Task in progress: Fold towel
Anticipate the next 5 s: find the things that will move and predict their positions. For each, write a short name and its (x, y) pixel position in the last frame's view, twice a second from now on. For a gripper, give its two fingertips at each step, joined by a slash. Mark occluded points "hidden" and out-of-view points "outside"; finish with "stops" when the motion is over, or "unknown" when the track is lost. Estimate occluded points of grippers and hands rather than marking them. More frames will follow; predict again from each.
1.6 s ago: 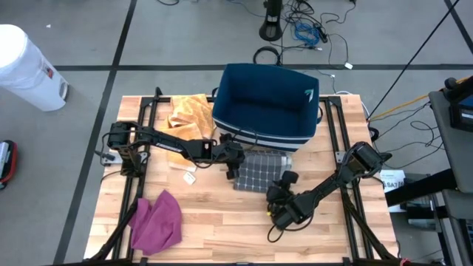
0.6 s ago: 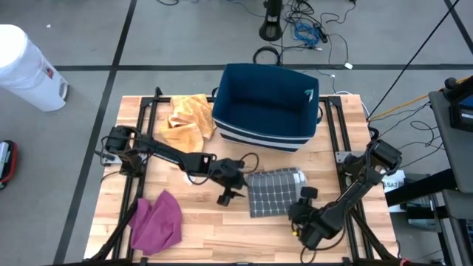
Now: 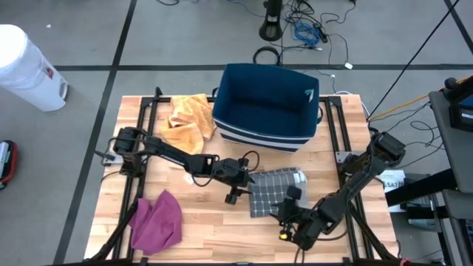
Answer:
gray checkered towel: (277, 192) (285, 196) (293, 199) (299, 202) (303, 203) (307, 203) (305, 206) (305, 211) stops
robot's right gripper: (269, 213)/(271, 206) (261, 212)/(263, 205) (267, 222)/(268, 215) (306, 236)/(305, 229) (300, 220)/(304, 215) (300, 212)/(304, 208) (296, 218)/(299, 213) (304, 228)/(304, 221) (299, 230)/(300, 223) (307, 215)/(312, 211) (301, 220)/(305, 216)

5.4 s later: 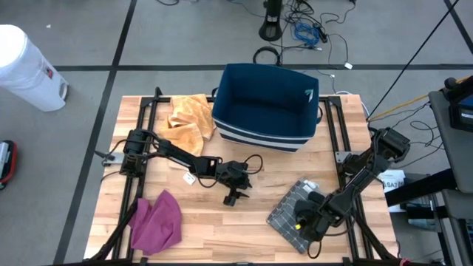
gray checkered towel: (300, 214) (296, 214) (296, 214) (299, 206) (302, 198) (303, 188) (303, 188) (304, 188) (306, 187) (312, 186) (316, 186)
robot's right gripper: (300, 222)/(302, 216) (291, 224)/(291, 217) (286, 243)/(285, 236) (287, 258)/(285, 251) (306, 240)/(307, 233) (313, 225)/(315, 219) (285, 215)/(286, 208) (277, 196)/(279, 189) (281, 193)/(283, 187) (291, 191)/(293, 185) (291, 193)/(292, 187)

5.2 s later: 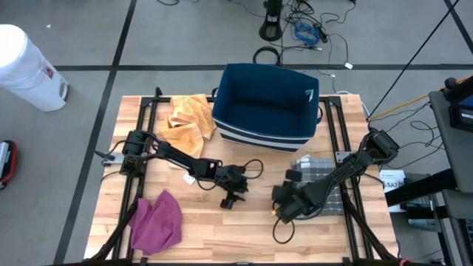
orange checkered towel: (187, 130) (187, 130) (187, 130) (187, 130) (187, 130) (187, 130) (187, 130) (188, 131) (192, 150) (193, 174) (194, 180)
robot's left gripper: (248, 192)/(244, 201) (233, 175)/(231, 184) (202, 165)/(202, 175) (203, 162)/(204, 171) (192, 164)/(194, 173) (193, 165)/(195, 174) (194, 164)/(195, 171) (198, 171)/(199, 172) (202, 196)/(202, 196) (190, 220)/(190, 220) (195, 209)/(195, 209)
robot's right gripper: (279, 195)/(280, 188) (262, 199)/(263, 192) (262, 200)/(263, 193) (262, 201)/(263, 195) (262, 201)/(263, 195) (261, 202)/(262, 195) (261, 202)/(262, 195) (261, 202)/(262, 195) (252, 198)/(252, 191) (234, 199)/(233, 192) (223, 219)/(221, 212)

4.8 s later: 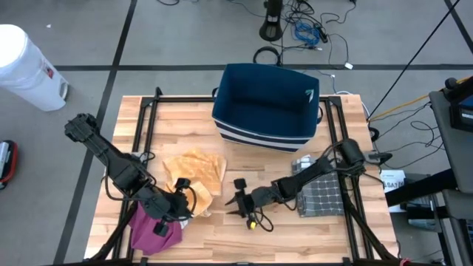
orange checkered towel: (194, 180) (194, 180) (194, 180) (194, 180) (195, 179) (196, 179) (196, 179) (197, 179) (206, 175) (232, 165) (246, 158)
robot's left gripper: (192, 216)/(192, 216) (197, 205)/(197, 206) (199, 202)/(199, 202) (202, 200)/(202, 200) (205, 198)/(205, 198) (201, 199)/(201, 200) (201, 199)/(201, 199) (200, 197)/(200, 197) (204, 182)/(204, 182) (205, 157)/(205, 157) (193, 141)/(193, 141)
robot's right gripper: (226, 212)/(224, 205) (213, 218)/(212, 212) (208, 214)/(207, 208) (208, 215)/(207, 208) (207, 212)/(207, 208) (209, 215)/(208, 209) (210, 213)/(209, 211) (214, 202)/(214, 202) (230, 182)/(230, 182) (261, 155)/(261, 155) (287, 137)/(287, 137)

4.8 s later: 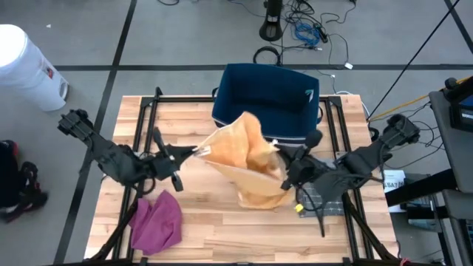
orange checkered towel: (248, 160) (244, 156) (241, 152) (240, 149) (241, 166) (235, 183) (230, 197) stops
robot's left gripper: (198, 148)/(198, 148) (186, 132)/(186, 133) (173, 118)/(173, 118) (159, 100)/(159, 101) (159, 129)/(160, 129) (163, 183)/(163, 183) (158, 198)/(158, 198) (170, 189)/(170, 189) (183, 178)/(183, 178) (201, 171)/(201, 171) (209, 153)/(209, 153)
robot's right gripper: (275, 145)/(275, 145) (303, 131)/(303, 131) (316, 117)/(316, 117) (325, 106)/(325, 106) (316, 143)/(316, 143) (304, 193)/(304, 193) (300, 216)/(300, 216) (286, 224)/(286, 224) (276, 216)/(276, 216) (285, 199)/(285, 199) (288, 190)/(288, 190)

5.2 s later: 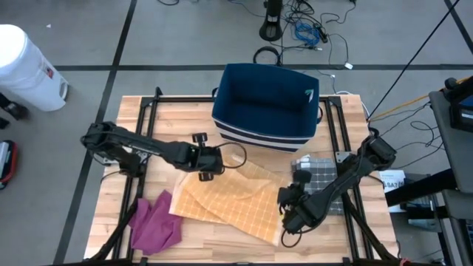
robot's left gripper: (211, 153)/(211, 154) (214, 143)/(215, 151) (215, 156)/(215, 165) (208, 193)/(205, 203) (199, 202)/(196, 211) (192, 211)/(188, 220) (189, 209)/(186, 218) (190, 211)/(189, 214) (190, 212)/(190, 212) (191, 212)/(190, 212) (189, 205)/(189, 205)
robot's right gripper: (289, 186)/(289, 186) (290, 178)/(294, 171) (284, 196)/(288, 186) (286, 240)/(285, 229) (287, 247)/(287, 239) (284, 243)/(284, 235) (282, 240)/(283, 232) (282, 241)/(282, 233) (282, 244)/(282, 237) (278, 240)/(278, 235) (282, 237)/(282, 237)

